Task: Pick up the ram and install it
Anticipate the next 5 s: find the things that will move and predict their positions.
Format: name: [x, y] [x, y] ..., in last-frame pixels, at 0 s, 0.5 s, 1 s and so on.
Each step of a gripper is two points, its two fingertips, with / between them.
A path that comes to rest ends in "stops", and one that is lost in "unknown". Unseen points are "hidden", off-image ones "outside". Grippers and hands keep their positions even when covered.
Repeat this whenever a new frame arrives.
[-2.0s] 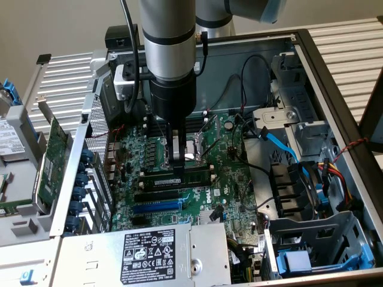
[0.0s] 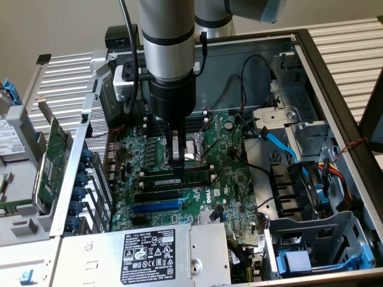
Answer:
black robot gripper: [179, 175]/[179, 173] [179, 176]/[179, 173] [179, 176]/[179, 173] [178, 176]/[178, 174] [178, 175]/[178, 172] [178, 172]/[178, 170] [177, 169]/[177, 167] [177, 167]/[177, 165] stops

